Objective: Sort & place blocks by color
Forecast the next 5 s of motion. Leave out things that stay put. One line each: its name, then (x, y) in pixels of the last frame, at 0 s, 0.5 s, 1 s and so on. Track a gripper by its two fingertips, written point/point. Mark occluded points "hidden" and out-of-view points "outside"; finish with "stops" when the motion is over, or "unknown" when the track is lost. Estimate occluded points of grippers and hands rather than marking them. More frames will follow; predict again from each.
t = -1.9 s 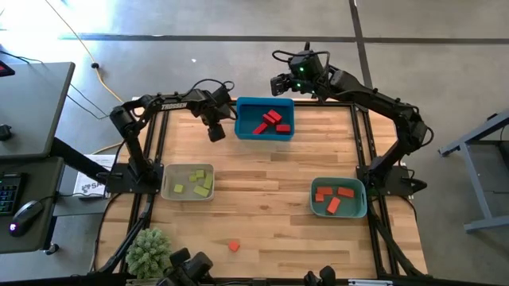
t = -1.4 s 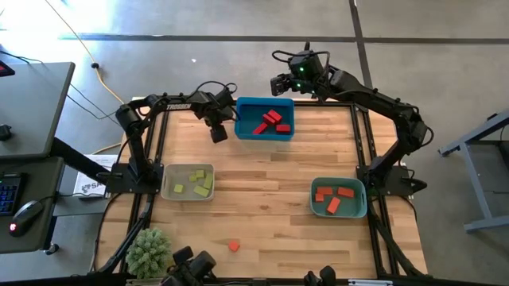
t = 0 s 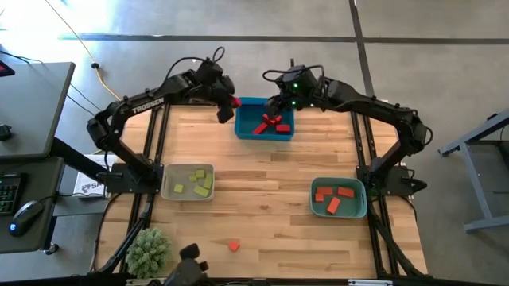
small red cube: (236, 102) (253, 111) (255, 116) (248, 116) hidden (243, 115) stops
robot's left gripper: (233, 101)/(235, 105) (251, 110)/(252, 115) (254, 116)/(256, 120) (248, 115)/(252, 121) (234, 133)/(237, 140) (234, 152)/(236, 161) (232, 185)/(231, 197) (232, 211)/(229, 223) (231, 227)/(225, 238) (236, 235)/(229, 245) (235, 241)/(228, 251)
robot's right gripper: (262, 104)/(270, 100) (261, 108)/(268, 103) (261, 110)/(269, 105) (260, 117)/(268, 111) (266, 119)/(273, 111) (285, 130)/(291, 122) (287, 131)/(293, 122) (286, 131)/(291, 122) (284, 130)/(291, 122) stops

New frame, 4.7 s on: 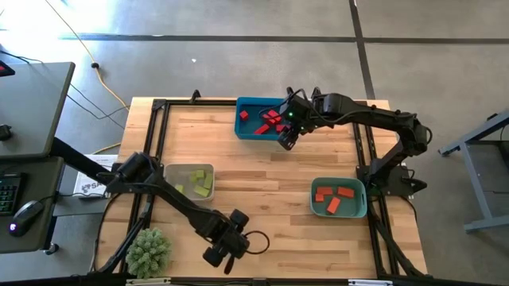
robot's left gripper: (236, 237)/(230, 247) (236, 240)/(230, 250) (237, 240)/(231, 250) (238, 239)/(235, 244) (247, 217)/(245, 222) (254, 184)/(253, 189) (255, 148)/(255, 153) (258, 114)/(258, 120) (264, 107)/(264, 113) (268, 104)/(268, 110) (267, 102)/(269, 112)
robot's right gripper: (283, 134)/(289, 126) (282, 134)/(289, 126) (282, 134)/(289, 126) (282, 134)/(289, 126) (283, 133)/(290, 125) (287, 125)/(292, 116) (283, 124)/(288, 116) (267, 115)/(273, 111) (264, 109)/(271, 107) (263, 110)/(270, 107) (263, 108)/(267, 107)

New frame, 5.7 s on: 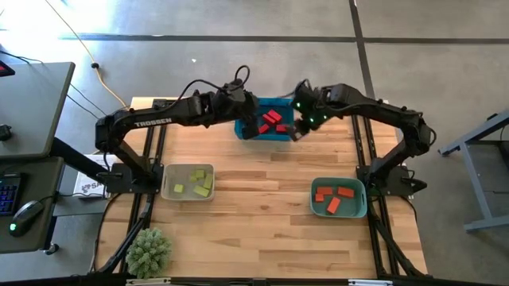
robot's left gripper: (259, 101)/(263, 113) (259, 107)/(263, 119) (263, 116)/(268, 128) (254, 128)/(259, 139) (238, 142)/(242, 154) (220, 156)/(221, 167) (206, 167)/(204, 179) (198, 170)/(195, 182) (201, 169)/(198, 180) (202, 159)/(201, 169) (201, 152)/(202, 162)
robot's right gripper: (296, 129)/(300, 126) (318, 149)/(323, 145) (329, 180)/(333, 177) (331, 194)/(337, 188) (318, 197)/(323, 189) (293, 182)/(294, 175) (289, 165)/(291, 157) (290, 154)/(292, 148) (314, 141)/(316, 132) (332, 142)/(334, 132) (330, 165)/(328, 154)

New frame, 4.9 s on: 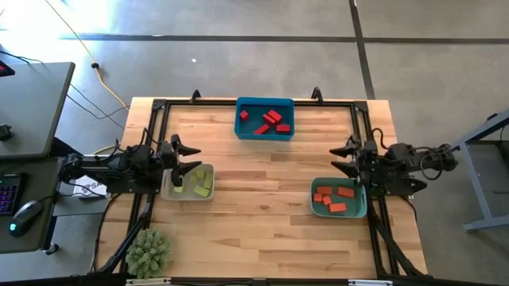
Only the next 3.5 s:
robot's right gripper: (330, 161)/(329, 151) (322, 176)/(320, 166) stops

